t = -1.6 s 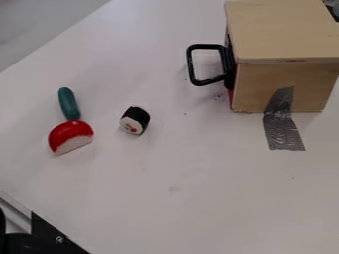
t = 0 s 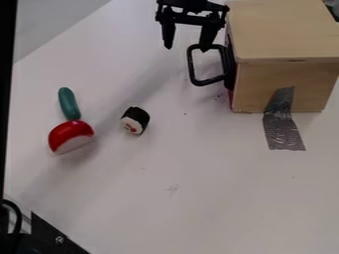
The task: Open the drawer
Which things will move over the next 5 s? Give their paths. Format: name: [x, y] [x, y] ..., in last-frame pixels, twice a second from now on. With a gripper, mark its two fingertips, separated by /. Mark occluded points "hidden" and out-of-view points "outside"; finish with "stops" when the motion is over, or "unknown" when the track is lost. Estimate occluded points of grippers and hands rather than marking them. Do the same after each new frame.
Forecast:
wooden drawer with red front: [266, 62] [266, 62] [266, 62] [266, 62] [266, 62] [266, 62] [266, 62] [266, 62] [265, 61] [263, 61] [260, 58]
black robot gripper: [168, 48]/[204, 51] [167, 54]/[201, 51] [165, 64]/[199, 60] [163, 73]/[195, 69] [176, 73]/[193, 70] [169, 74]/[193, 71] [161, 80]/[195, 76] [165, 92]/[198, 89] [171, 96]/[197, 94] [179, 92]/[192, 91] [177, 86]/[189, 86]

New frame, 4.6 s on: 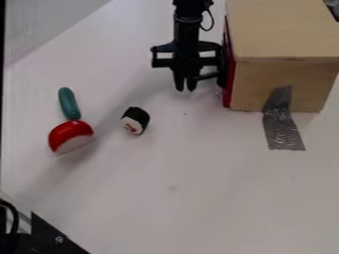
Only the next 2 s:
wooden drawer with red front: [262, 60] [257, 58] [244, 57] [231, 57] [217, 57]
black robot gripper: [180, 91]/[191, 91] [174, 85]/[186, 86] [160, 83]/[171, 84] [145, 81]/[156, 82] [130, 79]/[141, 80]

